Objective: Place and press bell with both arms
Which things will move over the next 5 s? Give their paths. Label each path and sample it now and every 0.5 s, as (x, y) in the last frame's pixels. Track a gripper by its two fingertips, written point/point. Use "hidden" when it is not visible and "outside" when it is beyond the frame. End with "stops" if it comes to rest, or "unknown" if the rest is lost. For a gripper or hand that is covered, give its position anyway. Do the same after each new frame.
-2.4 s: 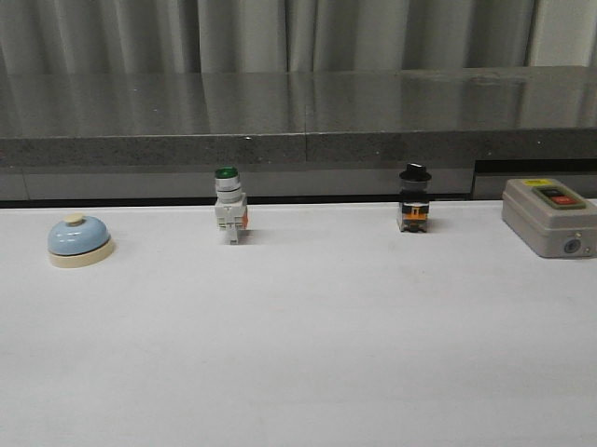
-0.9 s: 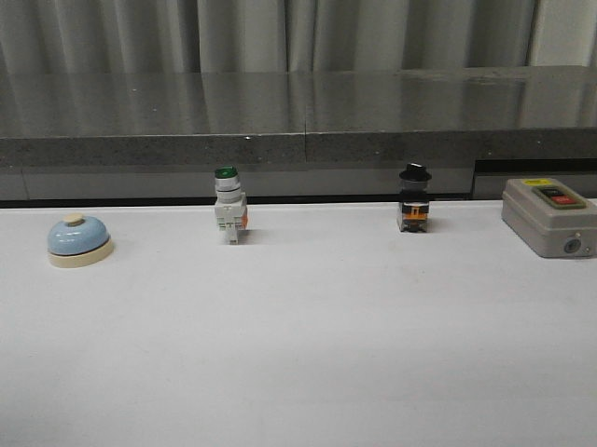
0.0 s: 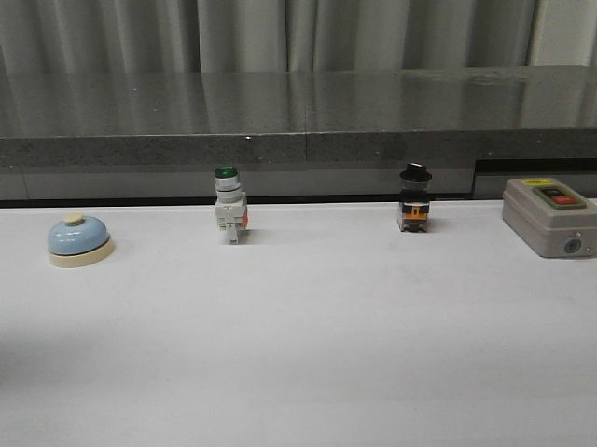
blue bell with cream base: (80, 242) (80, 242) (80, 242) (94, 233) (127, 211) (160, 189) (255, 232) (312, 286) (314, 300) stops
robot's left gripper: outside (8, 112)/(76, 112) (52, 187)/(111, 191) (55, 242)/(113, 248) (63, 246)/(101, 250) (97, 179)/(136, 184) (266, 208)/(308, 223) (302, 297)/(344, 320) (293, 295)/(356, 328) (285, 196)/(355, 216) (73, 136)/(143, 139)

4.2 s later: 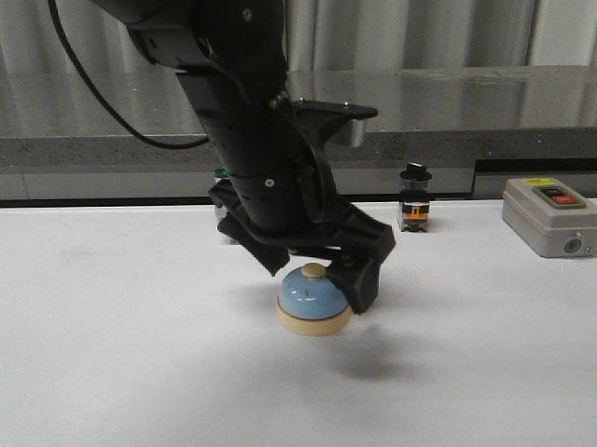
robot's left gripper: (294, 278)/(360, 310) (221, 162)/(291, 173) outside/(46, 127) outside outside outside outside outside outside stops

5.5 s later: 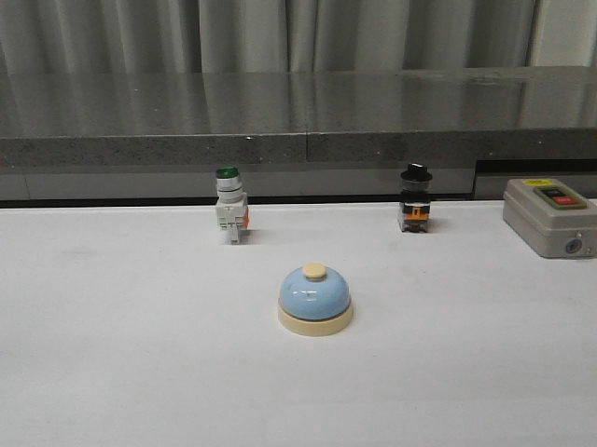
robot's right gripper: outside outside outside outside (587, 117)/(587, 117) (367, 213)/(367, 213) (310, 255)/(310, 255) (310, 272)/(310, 272) (350, 140)/(350, 140) outside outside

